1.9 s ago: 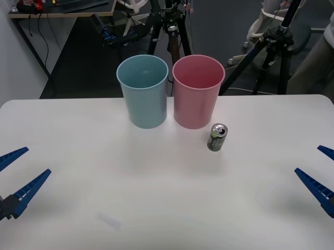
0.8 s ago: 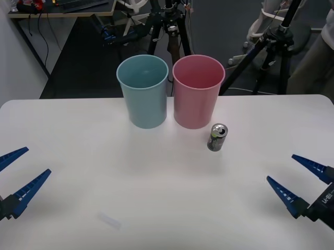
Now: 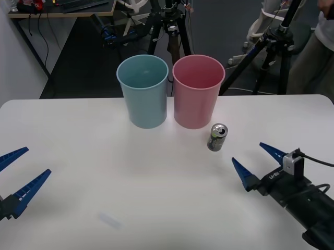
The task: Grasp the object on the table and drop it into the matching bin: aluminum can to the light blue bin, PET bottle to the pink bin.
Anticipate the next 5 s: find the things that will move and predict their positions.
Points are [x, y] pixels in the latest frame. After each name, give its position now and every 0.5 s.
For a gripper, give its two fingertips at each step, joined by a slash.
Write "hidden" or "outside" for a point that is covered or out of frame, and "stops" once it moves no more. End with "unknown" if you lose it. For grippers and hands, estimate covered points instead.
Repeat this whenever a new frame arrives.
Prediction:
aluminum can: [218, 137] [218, 137] [218, 137] [218, 137] [218, 137] [217, 136] [216, 134] [216, 132] [222, 133] [219, 118] [210, 86]
robot's right gripper: [235, 160]/[261, 146] [216, 155]/[242, 143] [204, 152]/[230, 140] [201, 143]/[226, 133] [199, 136]/[223, 126] [201, 135]/[221, 126] [210, 131]/[212, 130] [211, 128]/[212, 127] [215, 127]/[217, 127] [214, 117]/[215, 116] [201, 77]/[203, 76]

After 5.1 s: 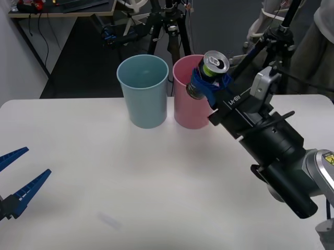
aluminum can: [207, 75] [178, 54] [158, 44] [150, 40] [143, 44] [142, 67] hidden hidden hidden hidden hidden
robot's right gripper: [198, 67]/[201, 66] [169, 46]/[171, 45] [150, 37]/[153, 36] [145, 33]/[147, 32] [135, 40]/[137, 39] [132, 41]/[141, 38] [120, 46]/[150, 34] [118, 44]/[148, 32] [133, 52]/[164, 38] [165, 81]/[192, 64] [204, 113]/[228, 92]

